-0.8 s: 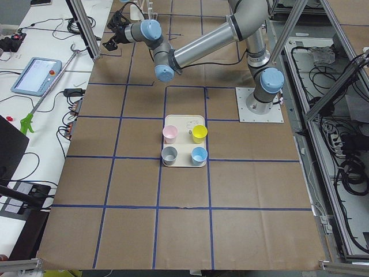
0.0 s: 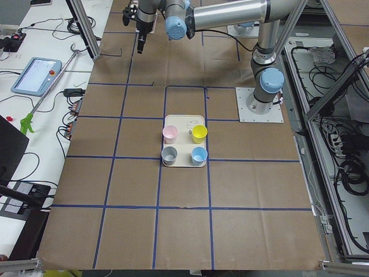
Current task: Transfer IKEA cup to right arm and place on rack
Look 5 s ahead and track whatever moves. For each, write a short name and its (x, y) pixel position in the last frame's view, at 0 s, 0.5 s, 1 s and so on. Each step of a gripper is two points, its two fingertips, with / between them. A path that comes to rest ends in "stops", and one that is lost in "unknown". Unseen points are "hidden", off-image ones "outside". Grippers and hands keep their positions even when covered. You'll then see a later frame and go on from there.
robot's left gripper: (141, 53)/(143, 41) (166, 51)/(167, 39) (171, 53)/(172, 40) stops

